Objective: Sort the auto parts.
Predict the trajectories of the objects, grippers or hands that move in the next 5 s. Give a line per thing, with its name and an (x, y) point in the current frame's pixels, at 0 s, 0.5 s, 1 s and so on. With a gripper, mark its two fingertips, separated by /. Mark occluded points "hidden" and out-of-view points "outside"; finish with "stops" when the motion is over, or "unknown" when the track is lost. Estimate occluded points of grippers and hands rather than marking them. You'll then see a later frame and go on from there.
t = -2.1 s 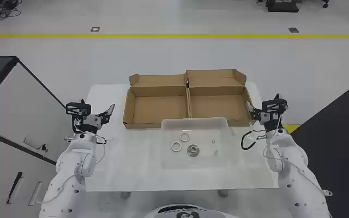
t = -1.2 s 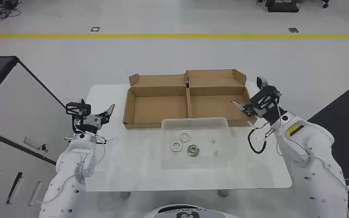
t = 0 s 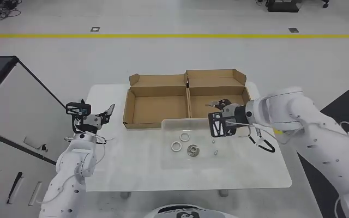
robot's right gripper: (214, 138)/(209, 100) (223, 148)/(209, 113) (224, 147)/(210, 112) (223, 156)/(205, 122) (218, 158)/(203, 124) (217, 160)/(205, 126) (217, 161)/(212, 129) (221, 157)/(220, 126) (220, 154)/(220, 131) (218, 154)/(218, 139) (217, 156)/(217, 143)

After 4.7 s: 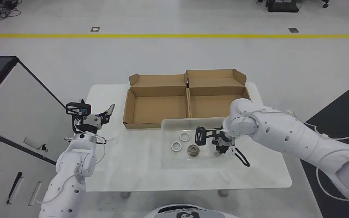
silver hex bolt: (216, 153) (216, 153) (216, 154) (215, 154) (214, 154) (209, 150) (205, 143) (200, 136) (187, 127) (185, 125) (183, 124)
robot's right gripper: (217, 155)/(218, 141) (217, 156)/(217, 144) (216, 157)/(217, 146) (217, 156)/(217, 150) (216, 149)/(216, 149) (210, 147)/(210, 147) (207, 145)/(207, 144) (202, 133)/(202, 132) (187, 122)/(187, 121) (187, 121)/(187, 121) (185, 120)/(184, 120)

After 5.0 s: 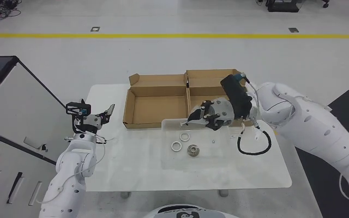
silver hex bolt: (183, 124) (201, 120) (234, 136) (233, 137) (250, 131) (261, 139) (282, 143) (251, 142) (263, 144) (251, 138) (222, 88)
robot's right gripper: (185, 120)/(184, 120) (201, 118)/(200, 117) (232, 130)/(232, 129) (231, 131)/(230, 130) (244, 125)/(244, 124) (244, 128)/(243, 127) (295, 137)/(295, 136) (229, 137)/(229, 136) (261, 137)/(260, 136) (258, 136)/(257, 135) (219, 82)/(218, 82)

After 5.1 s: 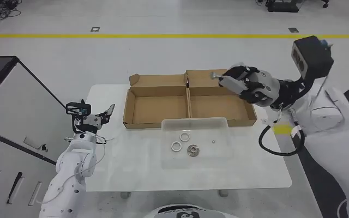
silver hex bolt: (215, 76) (215, 79) (222, 82) (231, 84) (240, 87) (240, 97) (238, 106) (238, 109) (236, 113) (234, 114) (232, 112)
robot's right gripper: (217, 75)/(217, 74) (215, 77)/(215, 76) (228, 78)/(228, 78) (238, 79)/(238, 79) (243, 83)/(244, 83) (242, 98)/(243, 97) (240, 104)/(240, 104) (240, 108)/(241, 107) (237, 110)/(237, 110) (236, 113)/(236, 113) (230, 116)/(239, 102)

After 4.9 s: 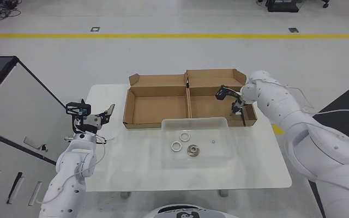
robot's right gripper: (232, 115)/(238, 106) (226, 111)/(239, 90) (219, 109)/(229, 84) (218, 130)/(225, 99) (221, 150)/(224, 115) (223, 157)/(225, 128) (220, 159)/(221, 136) (218, 150)/(219, 134) (217, 150)/(218, 137) (217, 149)/(218, 138) (215, 147)/(216, 137)

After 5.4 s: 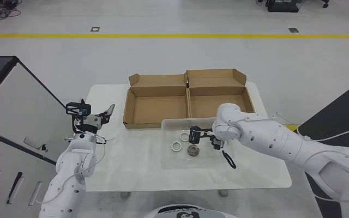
robot's right gripper: (216, 147)/(217, 138) (215, 146)/(216, 137) (213, 144)/(215, 135) (212, 143)/(214, 134) (211, 142)/(213, 135) (212, 142)/(214, 135) (213, 143)/(215, 136) (213, 143)/(215, 137) (213, 142)/(215, 136) (213, 143)/(215, 136) (214, 140)/(214, 139)

